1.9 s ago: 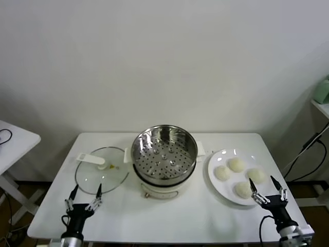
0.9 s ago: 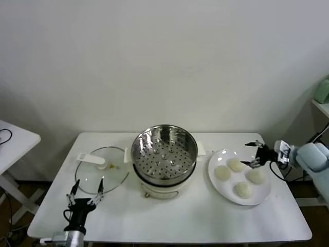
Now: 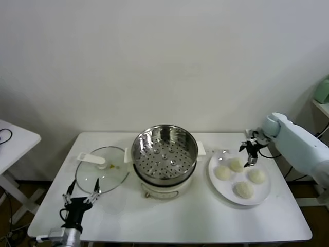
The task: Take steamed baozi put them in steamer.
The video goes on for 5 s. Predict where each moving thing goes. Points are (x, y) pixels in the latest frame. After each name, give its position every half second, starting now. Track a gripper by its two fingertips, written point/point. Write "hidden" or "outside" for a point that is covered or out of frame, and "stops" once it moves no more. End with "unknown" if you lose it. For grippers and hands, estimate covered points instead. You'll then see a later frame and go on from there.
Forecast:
white steamed baozi: (236, 165) (236, 165) (236, 164) (236, 163) (233, 144) (209, 124) (179, 127) (165, 137) (165, 142) stops
robot's left gripper: (74, 181)/(97, 179) (74, 182)/(96, 180) (74, 183)/(96, 181) (74, 184)/(96, 182) (74, 184)/(96, 182) (76, 183)/(99, 181) (77, 183)/(100, 182) (78, 185)/(100, 185) stops
robot's right gripper: (239, 152)/(243, 168) (234, 157)/(239, 173) (234, 158)/(238, 173) (233, 158)/(236, 170) (229, 138)/(234, 150) (199, 117)/(211, 127) (165, 127)/(180, 132) (158, 138)/(173, 140) (159, 143)/(174, 145) (156, 142)/(173, 144) (160, 135)/(178, 136)

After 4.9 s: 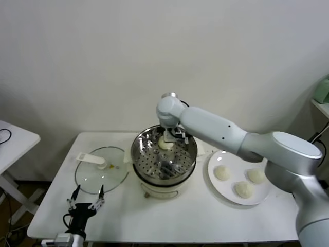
white steamed baozi: (222, 173) (222, 173) (222, 173) (222, 173) (222, 173) (222, 173) (219, 169) (208, 152) (196, 135) (178, 129) (150, 142)
robot's left gripper: (79, 187)/(101, 186) (79, 184)/(102, 183) (82, 179)/(105, 179) (83, 179)/(105, 179) (83, 181)/(105, 181) (82, 183)/(105, 182) (82, 183)/(104, 183) (82, 183)/(104, 183) (83, 180)/(106, 180) (82, 179)/(105, 179) (79, 180)/(102, 179)
robot's right gripper: (157, 137)/(176, 138) (181, 124)/(199, 134) (209, 131)/(218, 149) (221, 154)/(227, 171) (221, 163)/(226, 179) (220, 165)/(225, 181) (219, 167)/(223, 180) (218, 157)/(220, 169) (206, 127)/(208, 140) (170, 123)/(171, 136) (148, 139)/(148, 152)

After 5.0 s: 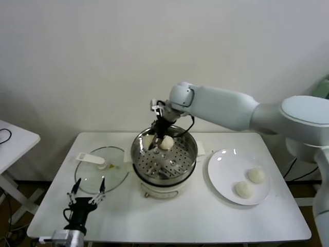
white steamed baozi: (150, 142) (148, 150) (149, 153) (150, 155) stops
robot's right gripper: (148, 139)/(148, 152) (147, 146)/(148, 159) (148, 149)/(149, 162) (149, 147)/(151, 164) (160, 138)/(165, 155) (202, 137)/(209, 155) (233, 161)/(240, 180) (242, 175)/(249, 193) (239, 180)/(246, 198) (239, 182)/(247, 200) (239, 182)/(245, 197)

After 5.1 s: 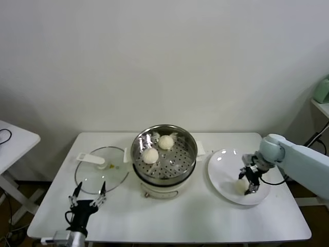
white steamed baozi: (243, 186) (230, 153) (202, 131) (180, 143) (168, 163) (167, 167) (166, 170) (166, 169) stops
robot's right gripper: (238, 181)/(244, 195) (226, 150)/(236, 164) (193, 123)/(209, 130) (166, 144)/(183, 144) (158, 165)/(175, 162) (158, 171)/(174, 167) (158, 175)/(174, 171) (155, 175)/(175, 171) (157, 167)/(178, 164) (180, 135)/(199, 144) (227, 134)/(238, 152)

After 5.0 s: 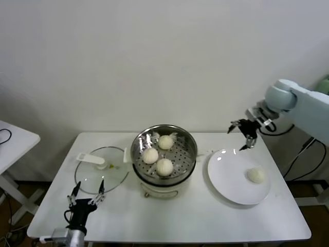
white steamed baozi: (257, 175) (257, 175) (257, 175) (256, 175) (256, 175) (251, 164) (226, 138) (197, 124) (179, 135) (179, 147) (182, 152)
robot's left gripper: (79, 183)/(101, 181) (79, 183)/(102, 181) (78, 184)/(101, 182) (78, 183)/(101, 181) (79, 183)/(101, 181) (79, 183)/(102, 181) (84, 178)/(106, 178) (88, 176)/(111, 177) stops
robot's right gripper: (227, 134)/(238, 152) (251, 154)/(258, 171) (256, 164)/(263, 181) (253, 168)/(259, 184) (252, 170)/(258, 184) (251, 163)/(255, 177) (229, 128)/(231, 141) (196, 117)/(197, 130) (177, 131)/(178, 144) (178, 144)/(179, 157) (182, 148)/(184, 161)

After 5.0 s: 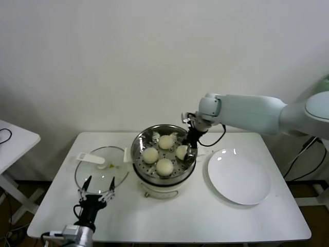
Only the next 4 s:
robot's left gripper: (90, 177)/(112, 178) (90, 178)/(112, 178) (90, 177)/(112, 177) (87, 175)/(110, 175) (88, 173)/(110, 173) (86, 174)/(109, 174) (81, 176)/(104, 175) (78, 176)/(101, 174) (76, 175)/(99, 174)
robot's right gripper: (182, 148)/(184, 161) (181, 146)/(183, 162) (179, 136)/(181, 153) (186, 127)/(186, 145) (208, 126)/(204, 143) (219, 120)/(209, 137) (235, 128)/(218, 138) (247, 156)/(227, 160) (251, 169)/(231, 171)

